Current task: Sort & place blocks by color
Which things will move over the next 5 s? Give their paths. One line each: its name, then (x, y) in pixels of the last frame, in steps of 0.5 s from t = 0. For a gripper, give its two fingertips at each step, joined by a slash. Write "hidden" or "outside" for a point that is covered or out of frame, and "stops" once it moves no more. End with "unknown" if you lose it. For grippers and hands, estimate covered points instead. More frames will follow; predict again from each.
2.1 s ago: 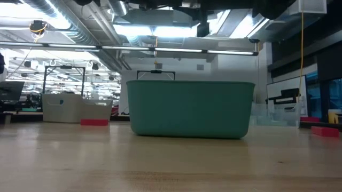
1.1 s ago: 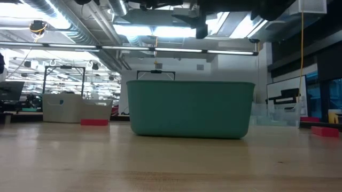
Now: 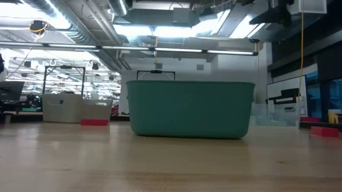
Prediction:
robot's left gripper: outside outside outside (102, 46)/(105, 45) (85, 94)/(88, 94) (90, 102)/(93, 103) (88, 112)/(90, 113) (90, 113)/(92, 114) (89, 113)/(93, 114) (97, 103)/(102, 104) (125, 29)/(130, 23)
robot's right gripper: (243, 8)/(250, 26) outside/(248, 12) outside/(245, 4) outside/(245, 5) outside/(241, 12) stops

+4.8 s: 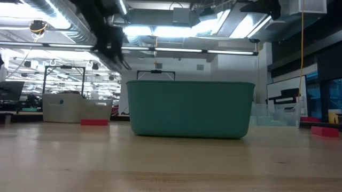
robot's left gripper: (117, 64)/(123, 62) outside outside outside outside outside outside outside outside outside outside

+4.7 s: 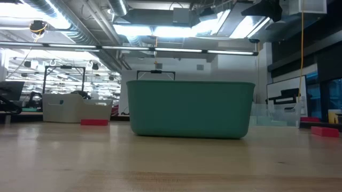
red block: hidden hidden hidden hidden hidden (99, 3) hidden hidden hidden (200, 62) hidden
robot's left gripper: outside outside outside outside outside outside outside outside outside (197, 25)/(198, 16) (204, 92)/(206, 88)
robot's right gripper: outside/(242, 17) outside/(242, 17) outside/(242, 17) outside/(242, 17) outside/(242, 16) outside/(241, 13) outside/(232, 12) outside/(227, 9) outside/(225, 4) outside outside

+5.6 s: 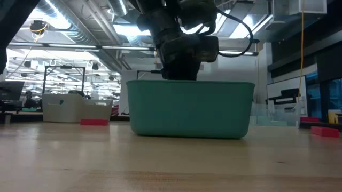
robot's left gripper: (196, 113)/(198, 111) (194, 114)/(197, 110) (192, 115)/(196, 108) (191, 64)/(195, 51) outside outside outside outside outside stops
robot's right gripper: outside outside outside outside outside outside outside (241, 12)/(249, 35) (303, 84)/(328, 87) (306, 120)/(340, 122) (306, 135)/outside

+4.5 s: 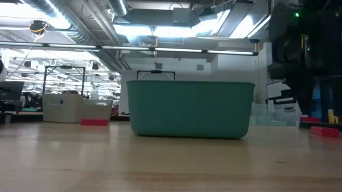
red block: (325, 131) (328, 131) (330, 132) (325, 127) (271, 77) (221, 19) hidden hidden hidden (191, 29) hidden
robot's right gripper: (306, 120)/(340, 122) (306, 135)/outside (322, 141)/outside (318, 139)/(331, 140) (247, 79)/(251, 85) outside outside outside outside (182, 70)/(184, 76) (181, 113)/(185, 115)

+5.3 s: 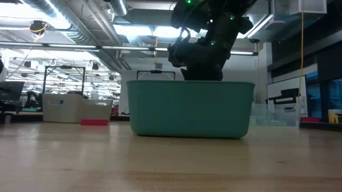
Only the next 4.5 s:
robot's left gripper: outside outside outside outside outside outside (129, 38)/(135, 29) (96, 89)/(100, 85) (95, 114)/(97, 112) (95, 121)/(94, 119)
robot's right gripper: (182, 116)/(185, 118) (182, 116)/(186, 118) (181, 73)/(185, 85) (222, 28)/(223, 52) outside outside outside outside outside outside

